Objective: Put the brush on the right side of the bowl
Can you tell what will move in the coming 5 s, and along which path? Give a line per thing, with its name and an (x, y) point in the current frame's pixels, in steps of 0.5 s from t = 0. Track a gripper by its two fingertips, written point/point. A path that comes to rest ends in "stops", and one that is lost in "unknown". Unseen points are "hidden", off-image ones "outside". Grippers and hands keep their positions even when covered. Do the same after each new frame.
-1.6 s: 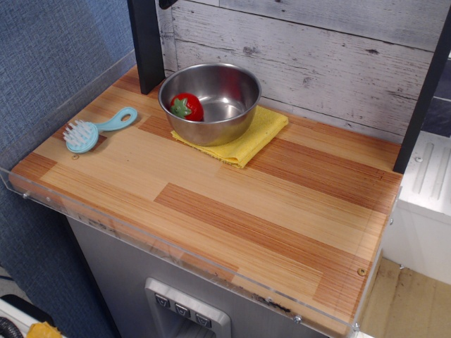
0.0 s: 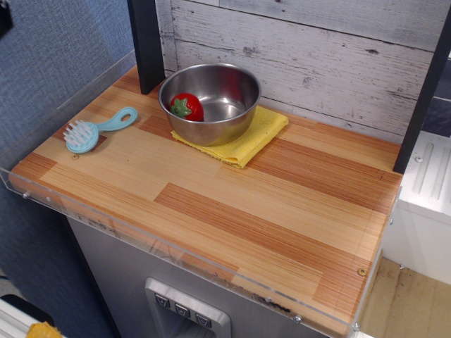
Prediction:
light blue brush: (96, 131) (96, 131) (96, 131) (96, 131) (86, 131) (71, 136) (90, 118) (133, 74) (227, 148) (241, 225) (248, 211)
black robot gripper: (0, 25)/(3, 35) (8, 76)/(41, 86) (27, 98)/(66, 108) (56, 106)/(93, 118) (65, 129)/(98, 141) (46, 146)/(74, 156) (60, 131)/(87, 142) (100, 93)/(132, 105) (184, 169)/(223, 187) (200, 243)/(239, 262) (210, 226)/(245, 244)

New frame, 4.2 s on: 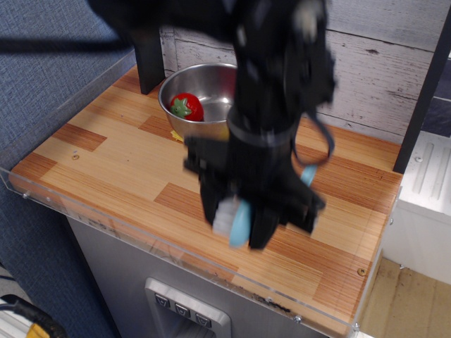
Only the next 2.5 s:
light blue brush: (259, 206) (238, 226) (255, 201) (271, 188) (288, 184) (295, 187)
black robot gripper: (215, 225)/(258, 247) (199, 243)/(236, 262) (218, 214)/(251, 233) (234, 200)/(265, 218) (224, 185)/(266, 209) (191, 95)/(246, 123)

